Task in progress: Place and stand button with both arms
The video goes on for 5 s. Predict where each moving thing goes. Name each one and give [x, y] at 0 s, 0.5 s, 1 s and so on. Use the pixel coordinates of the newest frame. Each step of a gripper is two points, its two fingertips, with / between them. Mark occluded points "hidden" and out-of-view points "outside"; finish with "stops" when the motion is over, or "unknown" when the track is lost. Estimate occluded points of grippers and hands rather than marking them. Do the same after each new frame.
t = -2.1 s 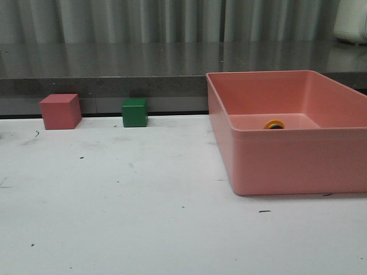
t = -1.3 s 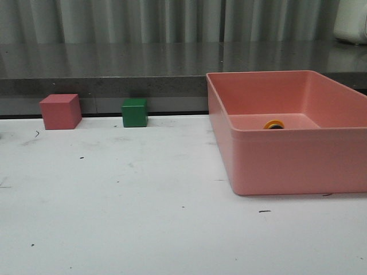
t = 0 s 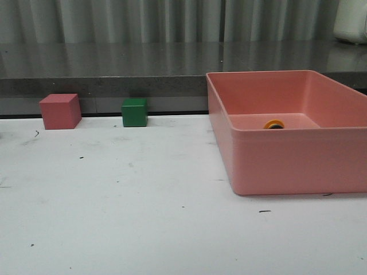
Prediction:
yellow-capped push button: [280, 142] [280, 142] [280, 142] [280, 142] [280, 142] [280, 142] [280, 142] [280, 142] [282, 97] [263, 44] [163, 55]
robot's right gripper: outside outside outside outside [283, 52]/[324, 56] [269, 111]/[307, 117] [263, 135]/[297, 140] [269, 137]/[289, 140] [271, 107]/[291, 110] [265, 26]/[287, 32] [164, 30]/[189, 37]

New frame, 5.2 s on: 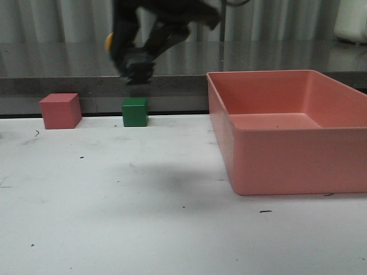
yellow-capped push button: [129, 59] [87, 119] [91, 146] [97, 171] [95, 175] stops
robot's right gripper: [121, 52]/[147, 58] [70, 113]/[98, 121] [77, 139]/[102, 149] [84, 165]/[108, 173] [82, 166]/[110, 176] [66, 136]/[107, 151] [74, 72]/[91, 78] outside outside outside outside

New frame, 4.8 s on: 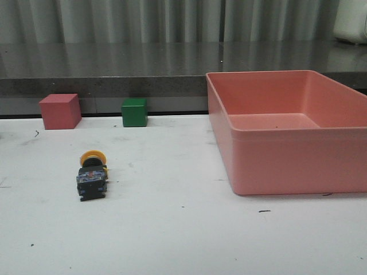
yellow-capped push button: [93, 175] [93, 175] [93, 175] [93, 175] [93, 175] [93, 175] [93, 175] [93, 175] [93, 175] [95, 175] [95, 161]
robot's left gripper: outside outside outside outside outside [1, 32]/[52, 22] [58, 100]/[107, 88] [72, 159]/[121, 149] [77, 179]/[124, 171] [86, 174]/[121, 168] [93, 174]/[111, 171]

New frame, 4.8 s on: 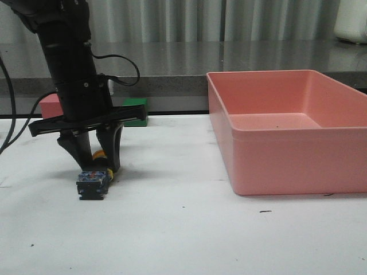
yellow-capped push button: [96, 175] [94, 143] [75, 98] [15, 27] [26, 64] [57, 143] [65, 162] [61, 163] stops
robot's left gripper: [93, 174]/[113, 170] [95, 172]/[112, 170] [85, 95]/[102, 94] outside [32, 54]/[50, 56] [61, 151]/[77, 153] [63, 157]/[79, 160] [59, 160]/[82, 164] [47, 135]/[82, 139] [33, 20]/[70, 15] outside

